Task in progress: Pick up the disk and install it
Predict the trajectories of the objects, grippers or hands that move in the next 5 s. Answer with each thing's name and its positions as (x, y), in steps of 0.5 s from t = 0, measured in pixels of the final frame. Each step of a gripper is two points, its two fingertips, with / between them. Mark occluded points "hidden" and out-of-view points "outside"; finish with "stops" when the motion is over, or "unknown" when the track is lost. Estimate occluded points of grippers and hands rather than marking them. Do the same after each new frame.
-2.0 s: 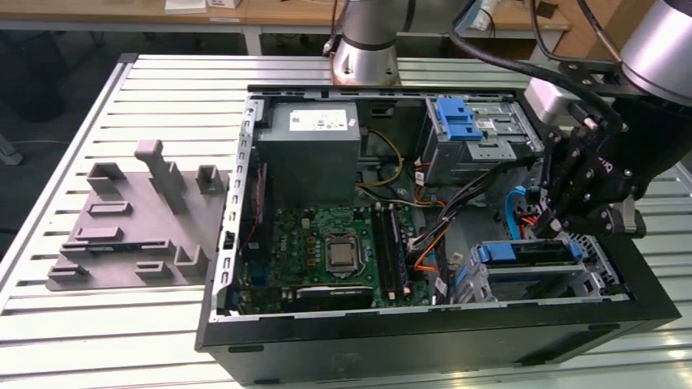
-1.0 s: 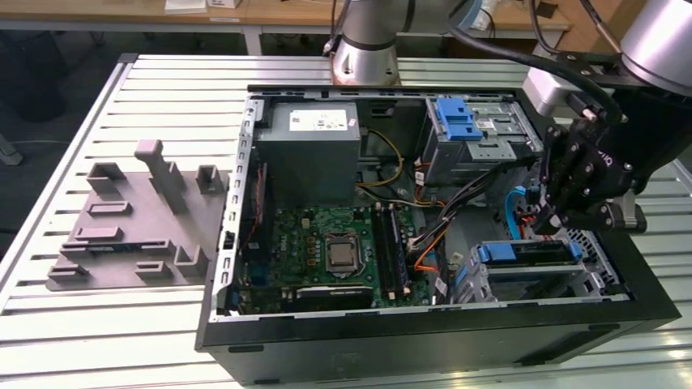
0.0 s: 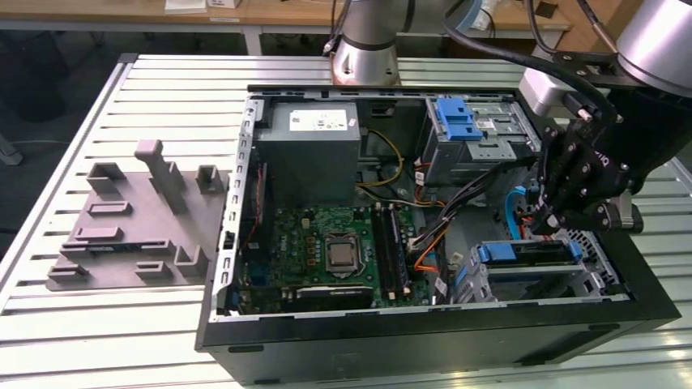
gripper: (538, 231)/(538, 231) (538, 231)/(538, 231) (534, 231)/(535, 231) (533, 230)/(534, 231) (536, 227)/(536, 228) (538, 225)/(538, 225) (535, 225)/(535, 225) (536, 222)/(536, 223) (538, 218)/(538, 218) stops

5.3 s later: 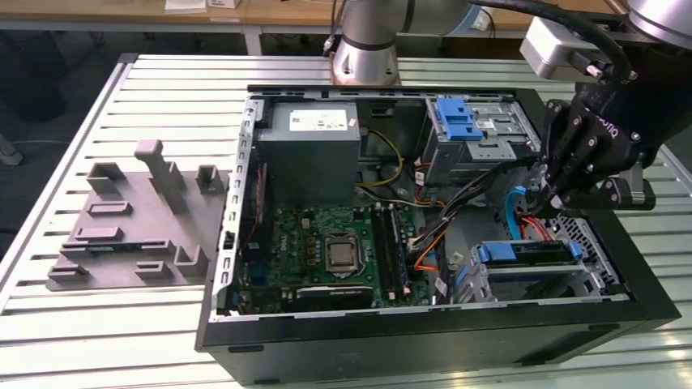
gripper: (540, 214)/(541, 214) (540, 213)/(540, 213) (539, 210)/(539, 211) (539, 209)/(540, 210) (542, 206)/(542, 207) (542, 203)/(542, 204) (540, 199)/(540, 199) (537, 193)/(537, 193) (534, 192)/(534, 192) stops

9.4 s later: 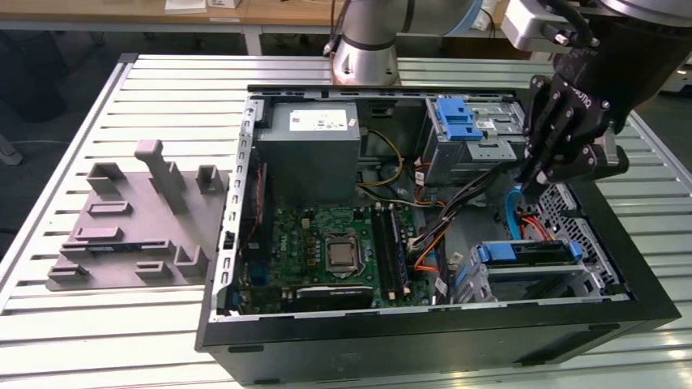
gripper: (523, 182)/(528, 193) (521, 189)/(526, 199) (521, 194)/(524, 201) (522, 199)/(522, 199) (526, 206)/(526, 207) (526, 208)/(529, 214) (523, 209)/(529, 219) (523, 212)/(526, 217) (522, 213)/(524, 217) (524, 222)/(526, 226) (524, 223)/(526, 227)

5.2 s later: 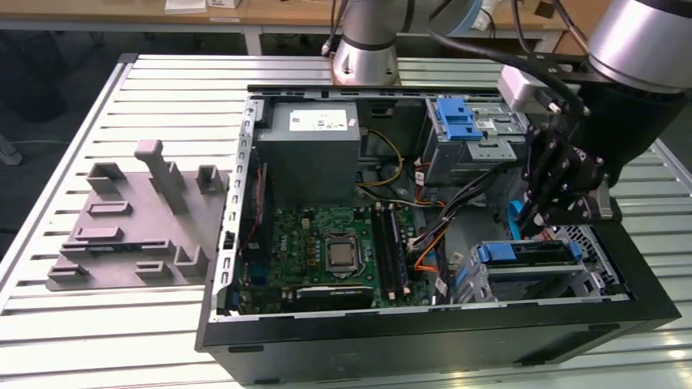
gripper: (524, 227)/(526, 231) (525, 233)/(527, 237) (528, 234)/(530, 239) (528, 236)/(530, 240) stops

